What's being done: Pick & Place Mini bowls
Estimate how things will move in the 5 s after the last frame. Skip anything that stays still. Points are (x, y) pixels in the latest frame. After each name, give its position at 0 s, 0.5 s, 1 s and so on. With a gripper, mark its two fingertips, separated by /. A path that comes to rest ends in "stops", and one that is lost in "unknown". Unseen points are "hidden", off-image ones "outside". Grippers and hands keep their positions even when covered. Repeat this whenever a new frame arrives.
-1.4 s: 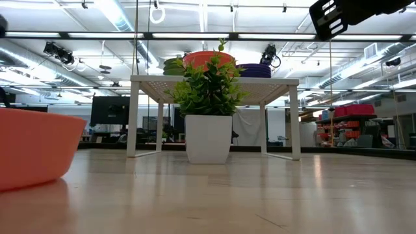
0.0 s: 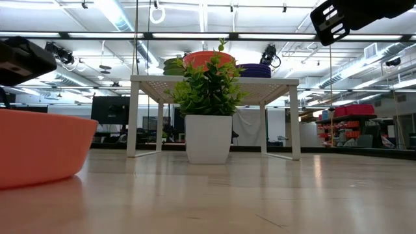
orange mini bowl: (23, 149) (58, 38) (211, 12) (211, 40) (207, 55) (208, 60) stops
robot's left gripper: outside outside outside (215, 32)/(215, 32) (210, 51)/(210, 50) (213, 50)/(213, 46) (189, 8)/(188, 2) (139, 19)/(139, 18) (118, 15)/(117, 15) (95, 14)/(95, 13) (104, 40)/(104, 40)
robot's right gripper: outside/(337, 4) outside/(337, 4) (357, 2)/(347, 9) outside/(371, 1) outside outside (388, 20)/(375, 27) outside/(324, 6) (334, 2)/(329, 6) (347, 10)/(342, 15) (350, 17)/(345, 21)

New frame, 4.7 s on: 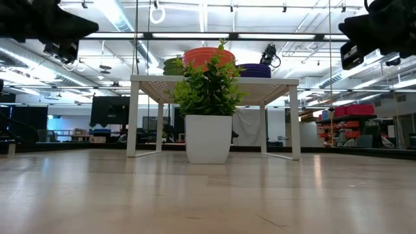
robot's left gripper: (98, 28)/(98, 27) (105, 42)/(105, 42) (106, 56)/(106, 55) (106, 56)/(106, 56) (106, 56)/(106, 55) (106, 56)/(106, 56) (106, 56)/(106, 56) (106, 56)/(106, 56) (101, 56)/(101, 56) (101, 51)/(101, 51) (101, 50)/(101, 50)
robot's right gripper: (346, 23)/(341, 27) (350, 18)/(345, 22) (348, 45)/(343, 48) (334, 56)/(333, 57) (334, 56)/(333, 56) stops

